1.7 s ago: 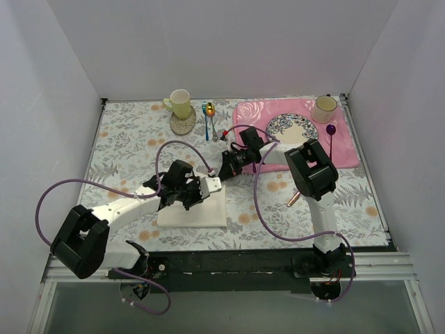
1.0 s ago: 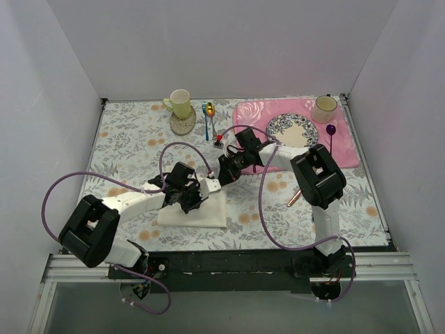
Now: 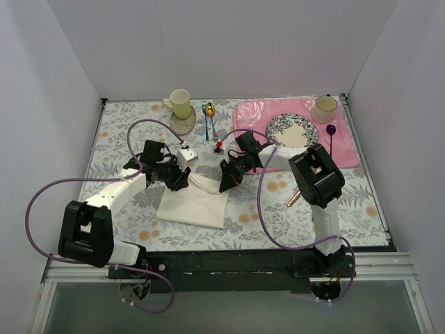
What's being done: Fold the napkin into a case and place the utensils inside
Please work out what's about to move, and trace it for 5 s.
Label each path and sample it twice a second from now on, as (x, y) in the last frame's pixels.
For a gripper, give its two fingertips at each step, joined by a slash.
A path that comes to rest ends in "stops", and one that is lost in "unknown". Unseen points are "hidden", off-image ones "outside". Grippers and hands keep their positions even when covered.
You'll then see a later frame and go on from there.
robot's left gripper: (186, 181)/(189, 185) (189, 202)/(190, 205) (190, 202)/(190, 204) (189, 202)/(190, 204) (189, 200)/(191, 204) (183, 171)/(187, 185) (189, 164)/(188, 179) (187, 175)/(186, 180) (185, 179)/(184, 180) (183, 181)/(183, 183) (183, 192)/(183, 193)
robot's right gripper: (220, 190)/(220, 190) (218, 188)/(218, 188) (217, 196)/(217, 196) (217, 195)/(217, 195) (222, 205)/(222, 205) (223, 195)/(223, 195) (224, 195)/(224, 195) (224, 195)/(224, 195) (224, 187)/(224, 187) (225, 188)/(225, 188) (226, 191)/(226, 191)

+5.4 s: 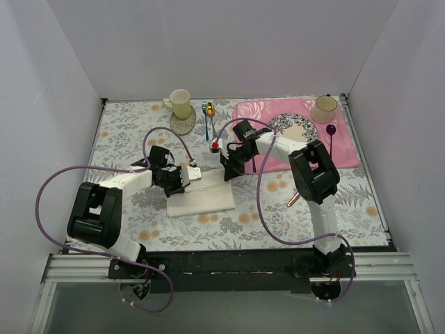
robot's left gripper: (183, 191)/(183, 192) (184, 191)/(184, 192) (184, 190)/(184, 192) (182, 195)/(182, 196) (182, 195)/(183, 196) (183, 195)/(183, 196) (183, 195)/(183, 196) (183, 195)/(183, 196) (183, 195)/(183, 196) (181, 195)/(183, 199) (181, 165)/(188, 169)
robot's right gripper: (225, 179)/(225, 179) (225, 177)/(225, 177) (225, 188)/(225, 188) (225, 186)/(225, 186) (222, 181)/(222, 170) (211, 165)/(217, 160) (218, 177)/(221, 174) (219, 179)/(221, 177) (226, 187)/(226, 187) stops

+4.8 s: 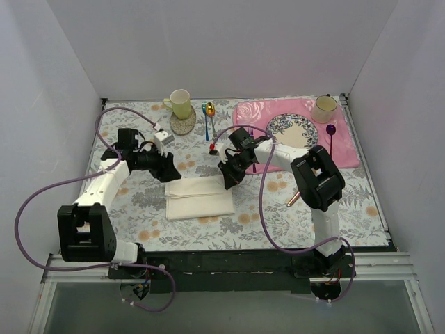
robot's left gripper: (175, 169)/(181, 176) (191, 183)/(196, 178) (198, 181)/(199, 179) (218, 172)/(219, 171) (218, 178)/(219, 177) stops
robot's right gripper: (226, 188)/(226, 188) (226, 188)/(226, 188) (226, 188)/(226, 188) (225, 188)/(225, 188) (225, 188)/(225, 188) (220, 174)/(223, 171) (223, 184)/(223, 184) (222, 177)/(222, 177) (227, 180)/(228, 179) (224, 173)/(226, 171) (227, 192)/(229, 190)

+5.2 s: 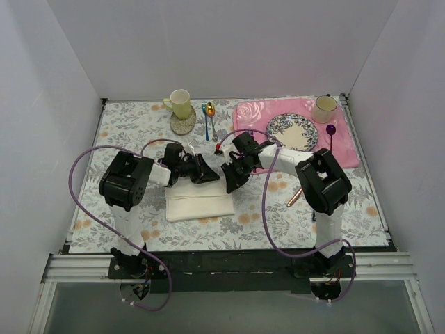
robot's left gripper: (217, 178)/(219, 176) (200, 177)/(202, 174) (185, 186)/(188, 181) (189, 195)/(192, 189) (207, 175)/(208, 174) (222, 184)/(223, 184) stops
robot's right gripper: (228, 192)/(228, 192) (228, 192)/(228, 192) (227, 192)/(227, 192) (227, 192)/(227, 192) (226, 192)/(227, 192) (226, 192)/(227, 191) (215, 184)/(220, 180) (219, 202)/(222, 202) (212, 207)/(216, 207) (217, 209)/(222, 210) (221, 210)/(224, 211)

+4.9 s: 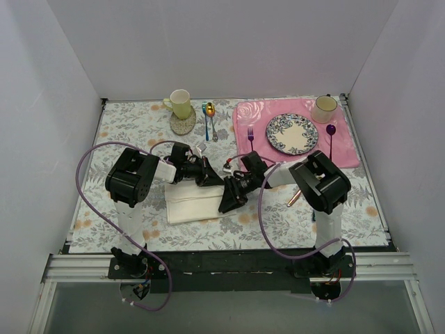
robot's left gripper: (223, 183)/(224, 183) (223, 183)/(224, 183) (223, 183)/(224, 183) (222, 183)/(224, 182) (221, 186)/(222, 185) (221, 186)/(222, 185) (220, 182)/(224, 188) (225, 219)/(226, 227) (214, 217)/(215, 224) (209, 222)/(209, 225) (209, 220)/(209, 222)
robot's right gripper: (219, 210)/(222, 211) (220, 180)/(222, 180) (224, 188)/(227, 188) (227, 191)/(228, 191) (228, 191)/(229, 191) stops

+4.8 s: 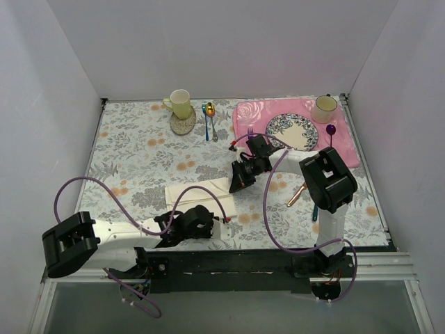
robot's left gripper: (209, 220)/(209, 222) (209, 214)/(210, 216) (206, 217)/(207, 224) (208, 218)/(208, 220) (218, 185)/(219, 187) (219, 190)/(220, 191) (218, 189)/(219, 190) (221, 184)/(222, 185) stops
robot's right gripper: (230, 193)/(230, 193) (230, 193)/(230, 193) (230, 193)/(230, 193) (230, 193)/(230, 193) (230, 193)/(230, 193) (230, 193)/(230, 193) (230, 194)/(230, 194) (230, 194)/(230, 194) (228, 186)/(236, 181) (220, 194)/(223, 185) (225, 189)/(229, 186)

